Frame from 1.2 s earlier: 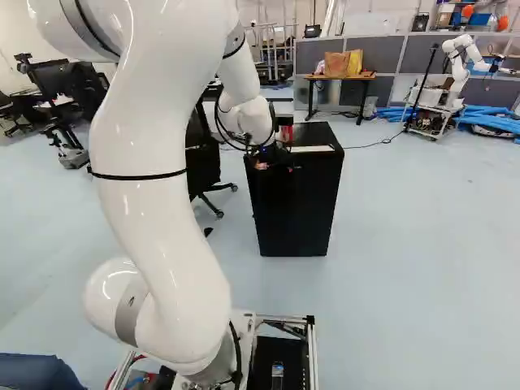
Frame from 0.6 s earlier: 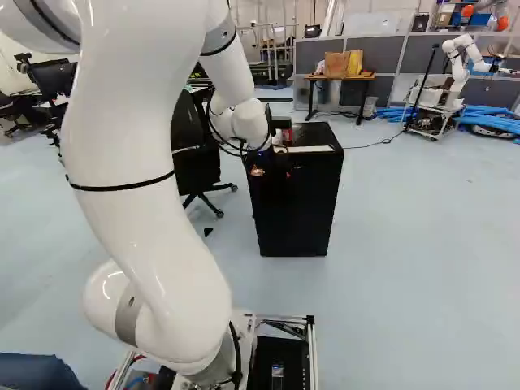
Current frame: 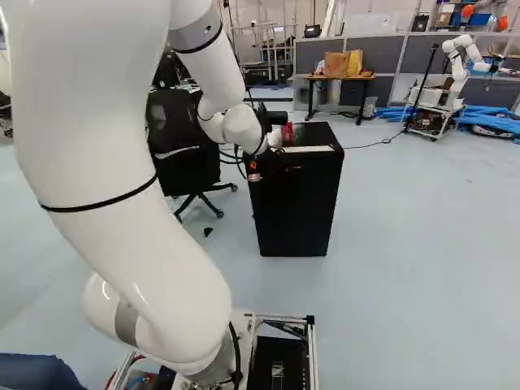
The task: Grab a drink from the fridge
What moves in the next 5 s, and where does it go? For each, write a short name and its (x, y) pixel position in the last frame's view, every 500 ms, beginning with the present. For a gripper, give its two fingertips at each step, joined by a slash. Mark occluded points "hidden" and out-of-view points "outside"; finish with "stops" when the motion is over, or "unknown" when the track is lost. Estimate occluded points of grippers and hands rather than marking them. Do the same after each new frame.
robot gripper: (266, 156)/(293, 160) (267, 145)/(293, 149) (269, 136)/(295, 138) (271, 132)/(297, 133) (274, 132)/(301, 132) (277, 131)/(304, 132) (278, 131)/(306, 132) (279, 131)/(306, 131) (282, 130)/(298, 130) (283, 125)/(297, 125) (282, 121)/(297, 122)

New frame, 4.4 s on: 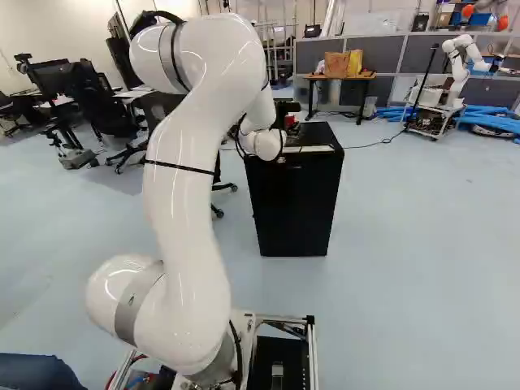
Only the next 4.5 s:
red drink can: (289, 125) (289, 122) (287, 120) (281, 121) (272, 125) (260, 132) (249, 146) (244, 155) (241, 163) (237, 171)
robot gripper: (283, 125)/(297, 126) (282, 122)/(297, 123) (280, 120)/(296, 121) (275, 121)/(291, 122) (267, 125)/(283, 126) (254, 132)/(271, 135) (243, 146)/(260, 148) (237, 155)/(256, 157) (234, 163)/(252, 165) (230, 171)/(249, 173)

